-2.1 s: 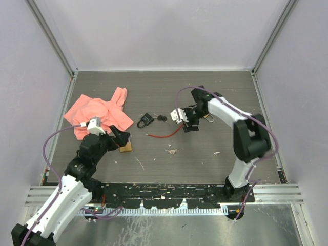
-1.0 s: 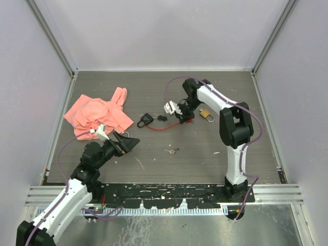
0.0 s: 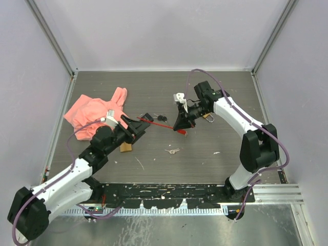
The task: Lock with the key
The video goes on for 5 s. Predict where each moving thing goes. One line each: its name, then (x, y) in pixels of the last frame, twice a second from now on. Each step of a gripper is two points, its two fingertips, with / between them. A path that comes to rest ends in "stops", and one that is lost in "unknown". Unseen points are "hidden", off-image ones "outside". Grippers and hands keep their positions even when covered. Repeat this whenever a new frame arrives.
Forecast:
red cable lock with key: (165, 126) (165, 130) (158, 122) (161, 97) (168, 92) (170, 95) (167, 101) (164, 103) (153, 86) (149, 76) (151, 76)
robot's left gripper: (145, 131)/(149, 123) (156, 129)/(159, 125) (160, 119)/(161, 119) (165, 89)/(166, 89) (172, 90)/(173, 91) (177, 98)/(178, 98) (169, 101)/(170, 102) (169, 101)/(170, 102) (160, 88)/(161, 89) (155, 71)/(156, 72) (157, 70)/(157, 70)
robot's right gripper: (174, 129)/(174, 129) (174, 132)/(174, 131) (177, 129)/(177, 118) (179, 111)/(181, 109) (178, 98)/(175, 107) (174, 103)/(173, 111) (175, 101)/(173, 111) (176, 100)/(174, 110) (188, 103)/(190, 100) (185, 103)/(188, 88) (183, 101)/(185, 91)

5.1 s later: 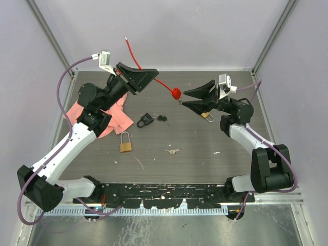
red cable lock with key: (152, 76) (152, 76) (153, 76) (151, 75) (152, 76) (151, 77) (151, 83) (153, 84) (154, 86) (154, 81) (154, 77)
robot's left gripper: (157, 70)/(157, 70) (159, 69)/(159, 70) (158, 69)/(158, 69) (157, 69)/(157, 69) (156, 69)/(156, 69) (155, 71)/(155, 71) (154, 77)/(154, 76) (155, 78)/(155, 78) (156, 80)/(156, 80) (156, 76)/(156, 76) (158, 72)/(158, 72)
robot's right gripper: (183, 101)/(185, 91) (181, 101)/(182, 94) (181, 96)/(181, 95) (180, 95)/(180, 95) (180, 99)/(180, 99) (178, 96)/(179, 96) (178, 99)/(178, 99) (179, 99)/(179, 99) (181, 100)/(181, 100) (181, 99)/(181, 99) (178, 97)/(178, 97)

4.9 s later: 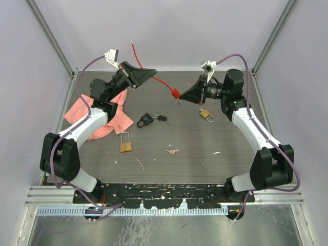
red cable lock with key: (154, 77) (154, 78) (153, 75) (153, 74) (153, 76) (154, 78) (153, 84) (150, 92) (149, 97) stops
robot's left gripper: (157, 72)/(157, 72) (158, 72)/(158, 72) (156, 68)/(156, 68) (156, 66)/(156, 66) (157, 68)/(157, 68) (157, 70)/(157, 71) (158, 78)/(155, 80) (163, 95)/(163, 100) (165, 101)/(167, 105) (168, 108)/(169, 109) (169, 106)/(169, 107)
robot's right gripper: (179, 96)/(179, 96) (178, 99)/(178, 99) (177, 98)/(177, 97) (180, 99)/(177, 99) (182, 96)/(177, 96) (179, 97)/(177, 97) (178, 98)/(177, 96) (169, 103)/(169, 99) (170, 109)/(170, 106) stops

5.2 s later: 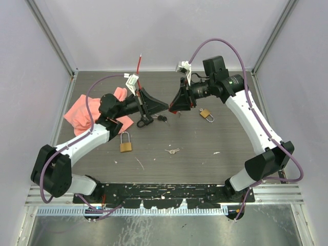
red cable lock with key: (150, 97) (145, 93) (143, 90) (143, 90) (143, 90) (143, 91) (144, 92) (144, 91) (140, 89) (140, 89) (143, 94)
robot's left gripper: (169, 106)/(169, 106) (163, 100)/(163, 100) (162, 96)/(162, 97) (162, 96)/(162, 97) (162, 96)/(162, 97) (162, 96)/(162, 96) (165, 101)/(165, 101) (166, 100)/(166, 101) (163, 96)/(163, 97) stops
robot's right gripper: (170, 110)/(170, 107) (181, 106)/(183, 98) (178, 103)/(179, 96) (175, 103)/(175, 97) (174, 100)/(174, 99) (175, 102)/(176, 96) (175, 103)/(174, 96) (170, 104)/(169, 100) stops

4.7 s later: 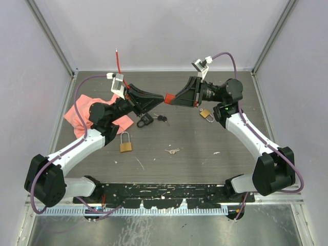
red cable lock with key: (140, 89) (145, 98) (146, 100) (146, 101) (146, 103) (149, 102) (155, 115) (159, 127) (162, 128) (166, 123) (165, 121)
robot's left gripper: (163, 97)/(163, 97) (153, 95)/(156, 105) (132, 95)/(133, 98) (133, 99)/(132, 100) (130, 96)/(130, 96) (131, 96)/(132, 97) (150, 118)/(150, 118) (151, 136)/(151, 136) (157, 135)/(157, 135) (160, 131)/(160, 132) (163, 126)/(163, 127)
robot's right gripper: (170, 101)/(169, 101) (172, 103)/(171, 101) (177, 106)/(176, 103) (176, 102)/(176, 100) (176, 104)/(175, 101) (176, 104)/(176, 102) (169, 108)/(169, 104) (167, 117)/(167, 114) (170, 116)/(170, 115) (171, 108)/(170, 107) (170, 104)/(170, 102)

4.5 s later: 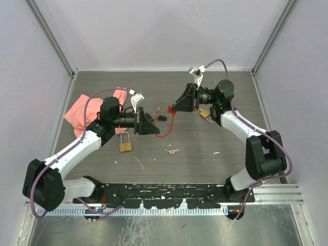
red cable lock with key: (166, 123) (165, 121) (168, 119) (178, 115) (178, 104) (174, 97) (173, 95) (172, 96) (174, 99) (176, 103) (179, 106)
robot's left gripper: (160, 131)/(160, 132) (163, 126)/(163, 126) (160, 117)/(161, 118) (148, 114)/(153, 118) (139, 122)/(142, 119) (147, 123)/(149, 118) (158, 114)/(158, 107) (154, 106)/(154, 104) (162, 95)/(163, 95) (177, 116)/(177, 116) (177, 116)/(178, 117)
robot's right gripper: (171, 108)/(170, 107) (170, 104)/(170, 102) (174, 104)/(174, 102) (181, 92)/(181, 91) (186, 77)/(186, 76) (185, 67)/(185, 66) (184, 67)/(184, 66) (183, 68)/(184, 68) (183, 73)/(184, 72) (180, 79)/(180, 77) (176, 86)/(176, 85)

